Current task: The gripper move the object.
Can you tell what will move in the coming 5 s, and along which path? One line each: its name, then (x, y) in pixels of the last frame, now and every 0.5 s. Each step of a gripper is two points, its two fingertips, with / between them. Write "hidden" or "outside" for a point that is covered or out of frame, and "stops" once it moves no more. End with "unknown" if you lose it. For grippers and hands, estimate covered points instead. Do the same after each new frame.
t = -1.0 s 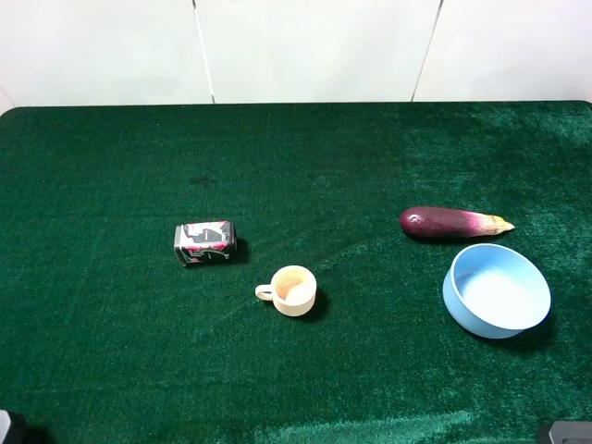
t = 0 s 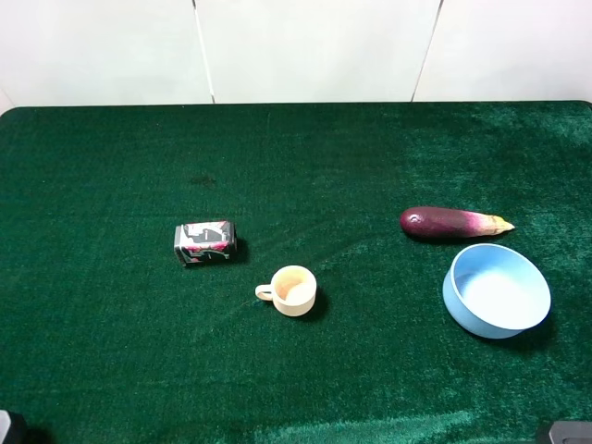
light blue bowl: (497, 290) (497, 290) (497, 290) (497, 290) (497, 290) (497, 290) (503, 290) (506, 279) (513, 271) (527, 203) (527, 121)
black robot gripper: outside (549, 269)/(555, 261) (477, 272)/(508, 246) (454, 289)/(485, 264) (436, 301)/(471, 278) (430, 306)/(468, 284) (447, 300)/(462, 289) (459, 296)/(464, 289) (468, 292)/(473, 286) (481, 225)/(487, 219) (482, 145)/(489, 140)

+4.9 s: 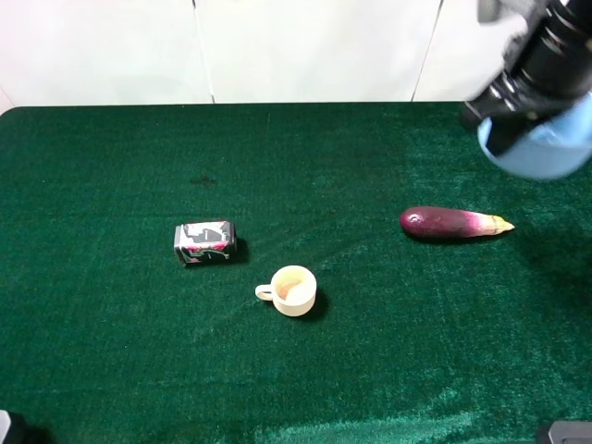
light blue bowl: (539, 129) (462, 83) (395, 99) (375, 113) (355, 126) (344, 136) stops
black robot gripper: (493, 153)/(500, 147) (426, 106)/(432, 102) (369, 121)/(375, 117) (351, 135)/(356, 131) (332, 149)/(337, 145) (318, 160)/(333, 149) (309, 162)/(339, 135) (325, 88)/(361, 48) outside outside outside

